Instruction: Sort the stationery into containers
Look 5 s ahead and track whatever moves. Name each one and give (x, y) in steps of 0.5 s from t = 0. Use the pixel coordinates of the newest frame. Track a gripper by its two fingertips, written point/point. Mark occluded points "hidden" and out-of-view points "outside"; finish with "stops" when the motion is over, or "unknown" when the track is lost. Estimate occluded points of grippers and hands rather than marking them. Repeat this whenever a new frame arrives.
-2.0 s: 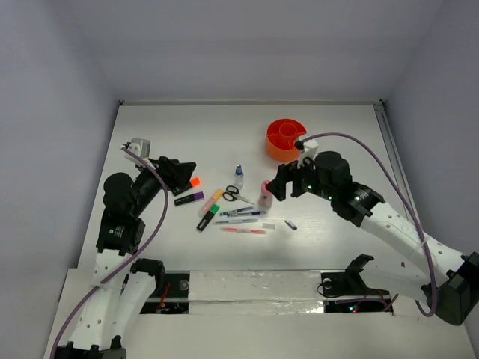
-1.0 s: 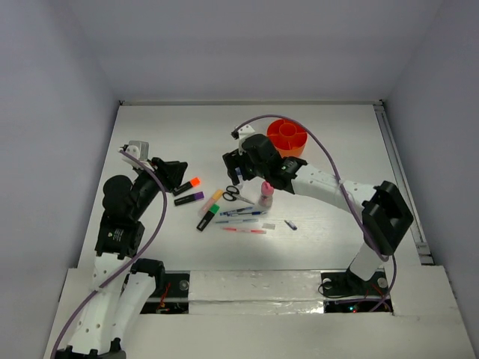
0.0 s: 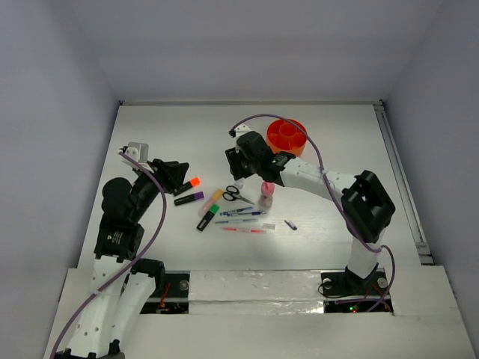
small clear bottle with blue cap: (239, 177) (239, 177) (242, 171) (275, 129) hidden (287, 135) hidden (291, 132) (291, 132) hidden hidden
bottle with pink cap: (266, 194) (266, 194) (266, 194) (266, 194) (266, 194) (266, 194) (266, 194) (267, 194) (268, 184) hidden hidden
right gripper: (236, 179)/(244, 178) (238, 179)/(242, 178) (241, 172)/(245, 172) (275, 135)/(279, 135) (285, 130)/(290, 131) (285, 131)/(293, 131) (281, 153)/(294, 152) (264, 197)/(278, 193) (265, 191)/(277, 189) (268, 154)/(279, 155) (273, 145)/(283, 145)

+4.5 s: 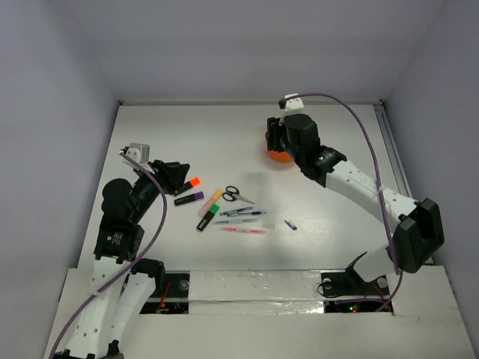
bottle with pink cap: hidden hidden (281, 132) (275, 136) (254, 170) stops
right gripper: (269, 150)/(279, 151) (273, 144)/(283, 145) (277, 138)/(287, 139) (272, 141)/(282, 142) (252, 172)/(261, 170) (252, 177)/(263, 175) (256, 174)/(269, 172) (270, 154)/(283, 154) (282, 134)/(296, 135) (283, 136)/(294, 136) (286, 141)/(290, 141)

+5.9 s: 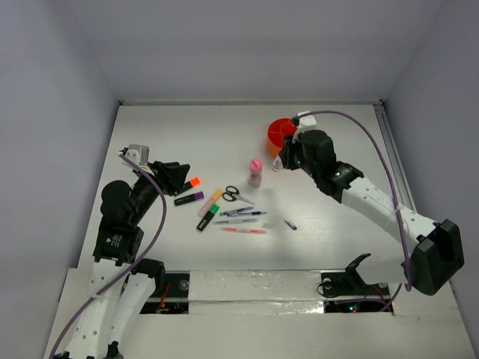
small clear bottle with blue cap: (280, 160) (277, 184) (277, 191) stops
bottle with pink cap: (255, 173) (255, 173) (255, 173) (255, 173) (255, 173) (256, 171) (263, 150) (295, 117) (293, 122) (290, 126) (288, 131)
right gripper: (284, 167)/(287, 168) (279, 189)/(283, 190) (274, 197)/(283, 197) (255, 185)/(269, 183) (246, 178)/(259, 175) (250, 174)/(260, 173) (258, 154)/(268, 154) (291, 124)/(301, 125) (288, 126)/(299, 127) (285, 130)/(296, 130) (289, 132)/(301, 133)

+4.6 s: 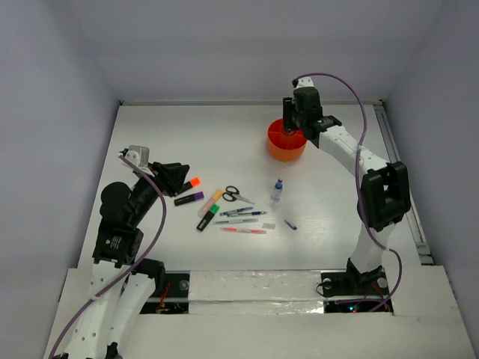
small clear bottle with blue cap: (277, 191) (277, 191) (277, 191) (277, 192) (276, 180) (277, 130) (278, 132) (278, 136) hidden hidden (278, 138)
right gripper: (284, 130)/(296, 130) (290, 132)/(302, 134) (276, 194)/(290, 192) (273, 196)/(282, 195) (277, 182)/(280, 183) (276, 140)/(279, 141) (277, 140)/(281, 141) (278, 142)/(281, 143) (268, 151)/(273, 151) (259, 160)/(265, 160) (247, 179)/(250, 179)

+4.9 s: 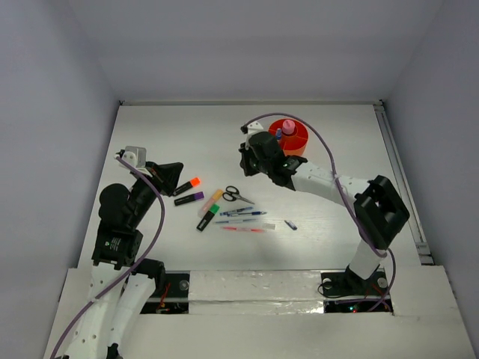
right gripper: (245, 176)/(249, 176) (254, 198)/(257, 199) (265, 215)/(269, 215) (252, 210)/(258, 209) (241, 205)/(248, 203) (247, 197)/(252, 196) (255, 189)/(258, 188) (252, 190)/(256, 191) (244, 193)/(251, 193) (244, 186)/(251, 185) (245, 188)/(252, 187)

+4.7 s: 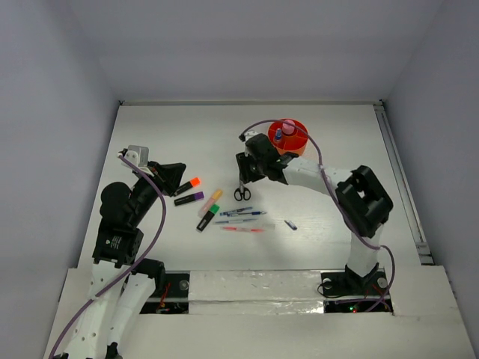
black-handled scissors: (242, 189) (242, 189) (243, 189) (244, 188) (246, 187) (246, 180) (247, 174) (248, 171) (250, 170) (255, 173) (262, 179)
left gripper: (186, 165)/(171, 196) (186, 165)/(171, 196) (190, 167)/(175, 196) (199, 172)/(183, 197) (208, 176)/(193, 197) (225, 176)/(212, 194) (243, 175)/(232, 190) (250, 177)/(243, 186) (252, 179)/(250, 182) (254, 183)/(252, 185) (259, 187)/(257, 189)
right gripper: (243, 183)/(251, 182) (247, 192)/(253, 191) (250, 195)/(254, 195) (252, 194)/(255, 194) (254, 192)/(256, 192) (253, 185)/(255, 186) (253, 177)/(255, 179) (254, 175)/(255, 178) (255, 175)/(260, 181) (254, 175)/(270, 190) (254, 175)/(270, 187)

